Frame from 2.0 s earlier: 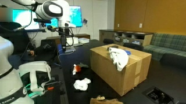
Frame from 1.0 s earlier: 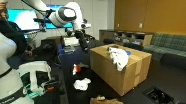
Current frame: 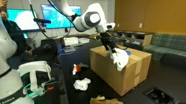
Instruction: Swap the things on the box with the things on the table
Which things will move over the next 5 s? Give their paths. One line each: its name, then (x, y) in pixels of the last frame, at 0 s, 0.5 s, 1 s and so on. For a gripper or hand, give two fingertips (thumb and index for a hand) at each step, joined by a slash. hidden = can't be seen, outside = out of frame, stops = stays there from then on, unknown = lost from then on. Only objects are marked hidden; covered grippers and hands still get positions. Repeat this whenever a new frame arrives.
large white towel: (119, 58) (121, 59) (122, 60) (123, 61) (121, 62) (118, 62) (115, 63) (113, 65) (111, 68) (107, 86) hidden
blue sponge: (125, 52) (125, 52) (126, 53) hidden hidden hidden hidden hidden (120, 58) stops
gripper: (114, 53)/(108, 50) (120, 55)/(113, 54) (122, 60)/(117, 59) (121, 58)/(119, 58) (119, 57)/(118, 56) (116, 57)/(116, 56) (112, 51)/(111, 51) (109, 49)/(108, 48) (109, 58)/(109, 57) (103, 86)/(104, 84) outside

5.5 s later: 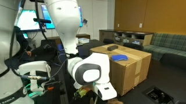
brown plush animal: (106, 102) (106, 102) (106, 102) (106, 102) (106, 102) (106, 102) (106, 101) (111, 92) (116, 82) (121, 67) (124, 59)
gripper: outside outside outside/(111, 96) (103, 102)/(104, 91) outside/(98, 94) outside/(100, 100) outside/(101, 103) (105, 98)/(105, 96) (111, 84)/(111, 83) (114, 71)/(114, 70) (118, 63)/(117, 63)

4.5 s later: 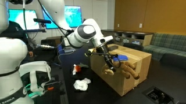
brown plush animal: (121, 68) (124, 60) (123, 59) (122, 58) (121, 58) (118, 53) (116, 51) (120, 51) (125, 52) (126, 53) (126, 53)
blue sponge: (120, 58) hidden hidden hidden hidden hidden hidden hidden (111, 50) stops
gripper: (114, 71)/(114, 71) (117, 64)/(117, 63) (119, 61)/(118, 60) (117, 60)/(117, 60) (116, 61)/(115, 60) (114, 57)/(113, 56) (111, 53)/(110, 53) (117, 52)/(116, 52) (121, 55)/(120, 55) (123, 54)/(120, 53) (120, 45)/(117, 44)

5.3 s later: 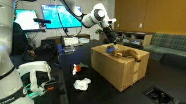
blue sponge: (111, 50) (111, 50) (111, 50) (112, 49) (111, 48) (111, 47) (110, 45) (106, 47) (98, 56) (89, 65) (89, 73)
hand on the left: (14, 11)/(16, 12) (18, 10)/(20, 11) (21, 8)/(24, 9) outside outside outside outside outside outside (7, 27)/(10, 28) (10, 27)/(12, 28)
gripper: (116, 44)/(112, 43) (112, 49)/(107, 47) (112, 52)/(107, 50) (113, 52)/(107, 50) (113, 52)/(108, 51) (111, 52)/(110, 51) (111, 51)/(110, 50) (103, 49)/(103, 49) (89, 57)/(89, 56) (80, 68)/(80, 68) (82, 78)/(82, 77)

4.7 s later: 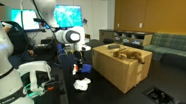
blue sponge: (86, 68) (90, 76) (96, 81) (99, 88) stops
small crumpled white cloth: (82, 84) (82, 84) (82, 84) (82, 84) (82, 84) (82, 84) (81, 84) (80, 82) (79, 81) (78, 75) (82, 58)
hand on the left: (7, 27)/(10, 28) (11, 27)/(13, 28) outside outside outside outside outside outside outside outside (9, 4)/(13, 6)
gripper: (80, 72)/(80, 71) (84, 80)/(84, 79) (90, 84)/(90, 83) (94, 88)/(93, 85) (91, 83)/(89, 79) (82, 82)/(81, 76) (83, 84)/(80, 78) (82, 88)/(79, 83) (80, 85)/(79, 83) (79, 77)/(78, 76) (83, 60)/(82, 60)

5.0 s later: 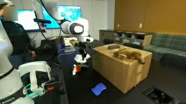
small crumpled white cloth: (82, 58) (90, 47) (99, 47) (108, 47) (117, 48) (117, 48) stops
hand on the left: (9, 4)/(13, 6) (19, 5)/(23, 6) outside outside outside outside outside outside outside outside outside
gripper: (83, 60)/(82, 60) (91, 49)/(91, 48) (101, 47)/(101, 47) (112, 50)/(112, 50) (118, 50)/(118, 50) (119, 48)/(117, 48) (119, 43)/(116, 42) (117, 43)/(114, 42) (116, 47)/(113, 46) (117, 50)/(113, 48) (116, 48)/(114, 47)

